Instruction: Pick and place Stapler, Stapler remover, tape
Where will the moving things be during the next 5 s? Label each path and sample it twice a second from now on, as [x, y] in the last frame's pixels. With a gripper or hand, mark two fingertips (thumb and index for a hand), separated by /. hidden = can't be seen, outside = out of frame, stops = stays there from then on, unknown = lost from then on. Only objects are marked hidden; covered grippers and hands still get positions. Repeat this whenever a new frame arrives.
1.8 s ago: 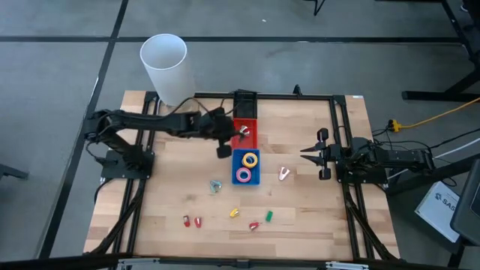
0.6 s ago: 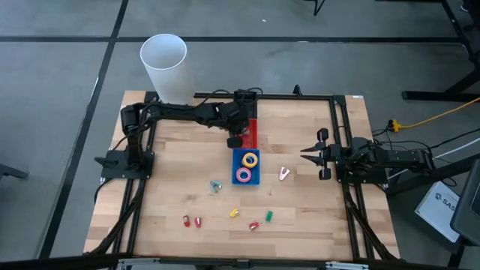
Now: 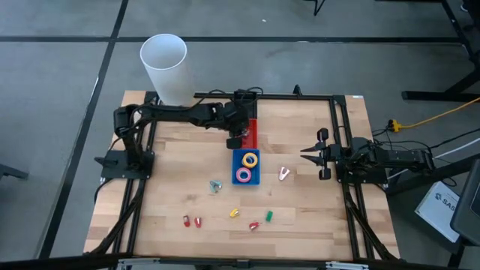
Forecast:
robot's left gripper: [244, 126]/[244, 130] [243, 133]/[243, 137] [237, 149]/[237, 152] [230, 178]/[230, 182] [212, 189]/[211, 194] [212, 190]/[210, 194] [214, 187]/[213, 190] [214, 192]/[214, 192] [217, 192]/[217, 192] [221, 191]/[221, 191] [223, 183]/[223, 183]

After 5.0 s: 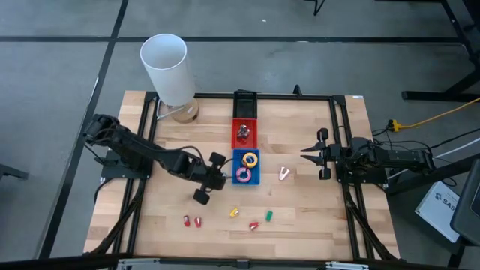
robot's left gripper: [223, 181]/[223, 181] [233, 156]/[233, 156] [242, 138]/[242, 138] [249, 128]/[249, 128] [251, 128]/[251, 129] [251, 131]/[251, 133] [248, 123]/[249, 128] [238, 129]/[238, 133] [213, 138]/[214, 142] [201, 148]/[201, 153] [199, 163]/[198, 168]

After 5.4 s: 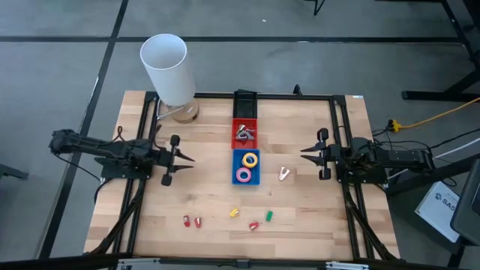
robot's left gripper: [195, 162]/[194, 167] [189, 159]/[188, 164] [189, 159]/[189, 164] [190, 148]/[190, 153] stops
robot's right gripper: [301, 155]/[300, 151] [301, 155]/[300, 151] [301, 155]/[300, 151] [301, 155]/[300, 151] [301, 155]/[301, 151] [302, 154]/[301, 151] [301, 157]/[300, 153] [291, 173]/[290, 169] [293, 171]/[290, 163] [291, 178]/[287, 171] [287, 176]/[286, 173]

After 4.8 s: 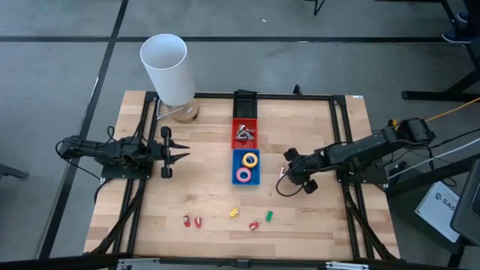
pale pink staple remover: [283, 174] [283, 170] [282, 163] [279, 144] [271, 134] [260, 135] [248, 137] [242, 143] stops
robot's right gripper: [289, 178]/[286, 173] [287, 174]/[286, 173] [285, 165]/[285, 165] [281, 146]/[281, 146] [276, 139]/[276, 139] [251, 136]/[251, 136] [247, 138]/[247, 137] [247, 140]/[247, 135] [245, 156]/[243, 147] [249, 188]/[244, 178] [262, 224]/[255, 215]

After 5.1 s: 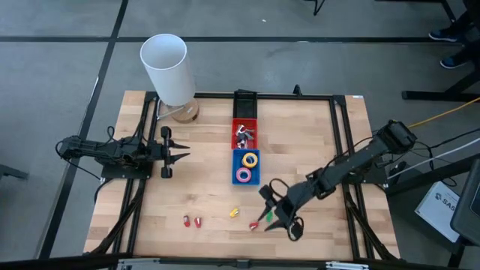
red mini stapler: [254, 226] [254, 226] [254, 226] hidden hidden hidden hidden [245, 207] [245, 179] [249, 138] [249, 108]
robot's right gripper: [264, 230]/[257, 221] [262, 237]/[256, 229] [253, 234]/[249, 226] [255, 234]/[248, 219] [257, 234]/[250, 218] [255, 229]/[251, 221] [254, 228]/[252, 224] [244, 215]/[243, 211] [241, 184]/[240, 180] [241, 143]/[241, 139] [247, 106]/[248, 102]

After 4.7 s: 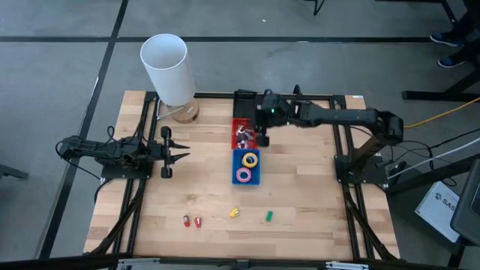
red mini stapler: [251, 121] [248, 99] [247, 102] [243, 107] stops
human hand: outside [270, 268]/[284, 267] [263, 268]/[277, 254] [263, 267]/[276, 253] [265, 268]/[276, 256] [267, 268]/[277, 259] outside outside outside outside outside
robot's right gripper: [244, 127]/[245, 123] [245, 102]/[246, 98] [244, 105]/[245, 102] [243, 104]/[245, 98] [244, 106]/[247, 100] [245, 109]/[248, 103] [251, 124]/[251, 116] [262, 161]/[259, 152] [275, 190]/[269, 183] [277, 198]/[269, 192] [277, 211]/[269, 206]

